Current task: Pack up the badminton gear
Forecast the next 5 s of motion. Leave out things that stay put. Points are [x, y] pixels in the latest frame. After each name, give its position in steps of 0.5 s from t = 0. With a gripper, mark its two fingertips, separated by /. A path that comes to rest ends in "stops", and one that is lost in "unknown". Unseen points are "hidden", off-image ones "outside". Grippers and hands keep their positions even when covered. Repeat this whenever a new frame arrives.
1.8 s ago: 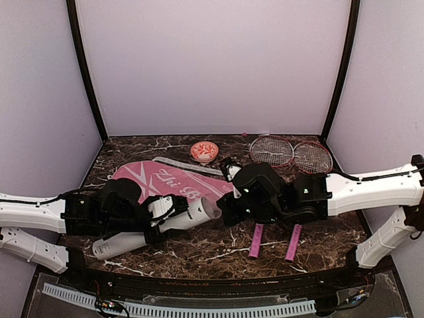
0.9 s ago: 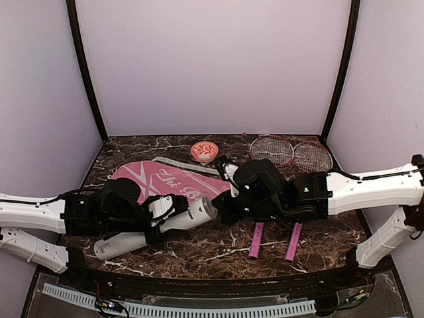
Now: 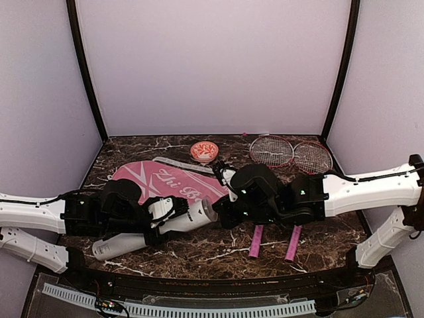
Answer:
white shuttlecock tube: [152, 231] [152, 231] [152, 229] [152, 229] [152, 229] [152, 230] [152, 229] [151, 230] [149, 232] [146, 236] [151, 242]
clear plastic lid: [210, 209] [211, 211] [216, 217] [214, 210] [212, 206] [211, 208] [208, 208] [207, 210] [205, 212] [201, 217] [225, 210]
robot's left gripper: [179, 210]/[185, 232] [179, 211]/[185, 233] [179, 210]/[185, 232] [180, 210]/[186, 232] [180, 210]/[186, 232] [180, 210]/[186, 232] [180, 210]/[186, 232] [178, 212]/[184, 234] [177, 214]/[182, 235] [175, 217]/[180, 238] [181, 219]/[185, 240]
robot's right gripper: [213, 209]/[213, 209] [213, 210]/[214, 210] [219, 213]/[220, 213] [216, 203]/[216, 203] [218, 203]/[219, 203] [216, 205]/[216, 205] [212, 205]/[212, 205] [209, 208]/[210, 208] [207, 211]/[208, 210] [206, 217]/[206, 216] [224, 207]/[225, 207]

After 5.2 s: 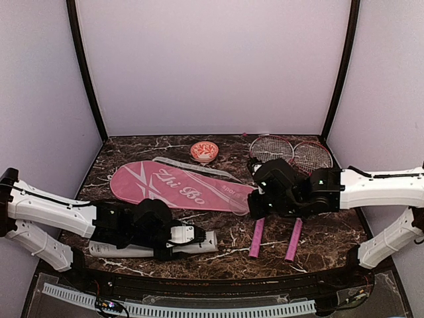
white shuttlecock tube: [154, 245] [154, 254] [153, 262] [153, 264] [153, 263] [155, 256] [158, 241] [163, 225] [171, 208] [176, 199] [178, 201]
clear plastic lid: [239, 205] [250, 215] [251, 217] [250, 219] [250, 219] [249, 216] [247, 209] [243, 200] [238, 187] [234, 179] [230, 178]
robot's left gripper: [187, 234]/[188, 254] [194, 241]/[196, 266] [201, 252]/[204, 270] [197, 259]/[199, 282] [191, 256]/[192, 284] [191, 258]/[191, 281] [192, 243]/[194, 263] [196, 200]/[201, 221] [196, 177]/[204, 201] [197, 179]/[205, 203] [200, 182]/[207, 205]
robot's right gripper: [249, 201]/[249, 201] [257, 210]/[257, 209] [259, 210]/[259, 210] [257, 214]/[258, 214] [258, 216]/[258, 216] [257, 215]/[258, 215] [255, 210]/[255, 210] [246, 178]/[246, 178] [246, 183]/[246, 183] [241, 175]/[242, 175] [237, 179]/[238, 179]

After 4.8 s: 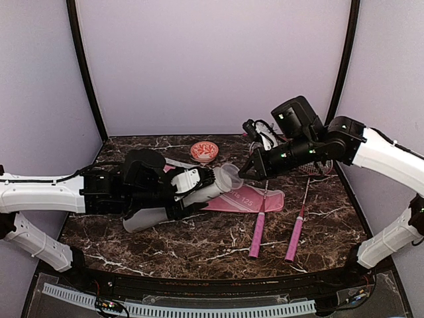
white shuttlecock tube: [178, 200] [178, 201] [178, 202] [176, 203] [175, 205] [174, 207] stops
clear plastic lid: [232, 177] [228, 180] [225, 182] [226, 181] [226, 181] [226, 181] [226, 180] [225, 179] [230, 185] stops
robot's left gripper: [199, 181]/[206, 204] [200, 183]/[207, 206] [200, 183]/[207, 206] [201, 183]/[208, 206] [200, 184]/[208, 206] [200, 186]/[208, 207] [200, 188]/[209, 209] stops
robot's right gripper: [239, 176]/[240, 176] [234, 181]/[235, 181] [232, 182]/[232, 182] [231, 181]/[232, 181] [231, 181]/[231, 181] [231, 182]/[231, 182] [228, 182]/[229, 182] [228, 180]/[229, 180] [235, 188]/[235, 188] [233, 186]/[234, 186] [232, 189]/[232, 189]

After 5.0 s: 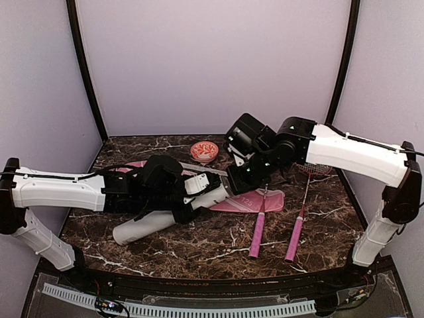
white shuttlecock tube: [173, 211] [172, 212] [171, 213] [170, 214] [167, 216] stops
clear plastic lid: [227, 185] [226, 185] [225, 185] [224, 186] [222, 188] [221, 189] [220, 190] [218, 189] stops
robot's left gripper: [201, 190]/[209, 211] [201, 191]/[209, 211] [201, 192]/[210, 212] [200, 193]/[210, 212] [198, 195]/[207, 214] [197, 196]/[207, 215] [196, 198]/[206, 216] [196, 198]/[206, 216] [195, 194]/[205, 213] stops
robot's right gripper: [232, 189]/[232, 189] [231, 189]/[231, 189] [230, 189]/[230, 189] [228, 190]/[228, 190] [225, 192]/[225, 192] [223, 193]/[224, 193] [222, 194]/[222, 194] [222, 195]/[222, 195] [221, 190]/[223, 190] [218, 188]/[224, 188] [216, 186]/[226, 187]

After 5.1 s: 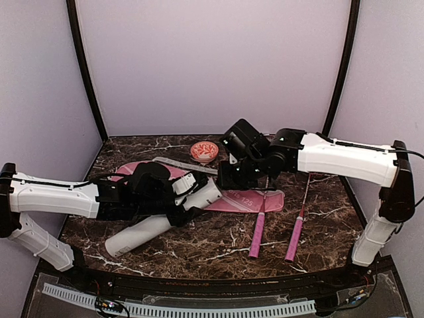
white shuttlecock tube: [164, 217] [165, 215] [165, 212] [165, 211] [164, 212] [163, 214] [165, 222] [166, 228] [165, 228] [162, 223] [166, 223]
clear plastic lid: [216, 187] [215, 180] [213, 173] [212, 171] [210, 170] [209, 170] [211, 175] [213, 179] [213, 180] [227, 218] [229, 224]
robot's left gripper: [194, 193]/[204, 211] [191, 190]/[203, 207] [190, 184]/[202, 201] [189, 182]/[201, 198] [188, 182]/[200, 197] [186, 182]/[199, 197] [186, 188]/[200, 200] [192, 195]/[204, 207] [189, 195]/[201, 208] [183, 189]/[193, 200] [198, 197]/[198, 210]
robot's right gripper: [215, 185]/[225, 186] [211, 181]/[220, 183] [213, 174]/[223, 177] [211, 170]/[220, 174] [206, 168]/[215, 172] [202, 167]/[210, 171] [199, 168]/[204, 170] [193, 166]/[196, 168] [194, 166]/[201, 170] [216, 163]/[230, 168] [242, 172]/[253, 174]

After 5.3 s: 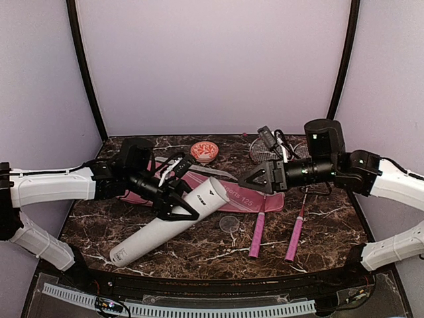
white shuttlecock tube: [170, 223] [168, 224] [169, 228] [173, 220] [173, 215] [172, 212] [171, 211] [168, 212] [165, 214] [162, 215] [158, 217]
robot's left gripper: [202, 205]/[197, 216] [202, 210]/[194, 219] [201, 213]/[193, 222] [185, 181]/[187, 206] [190, 193]/[195, 221] [194, 193]/[199, 223] [195, 195]/[199, 218] [194, 196]/[198, 218] [185, 199]/[189, 222] [179, 201]/[184, 223] [179, 201]/[184, 222]
robot's right gripper: [239, 183]/[247, 183] [218, 197]/[226, 195] [215, 196]/[216, 196] [226, 195]/[226, 195] [227, 199]/[227, 199] [224, 196]/[225, 196] [223, 196]/[224, 196] [225, 191]/[235, 194] [244, 197]/[261, 200] [238, 213]/[253, 213] [235, 218]/[243, 217]

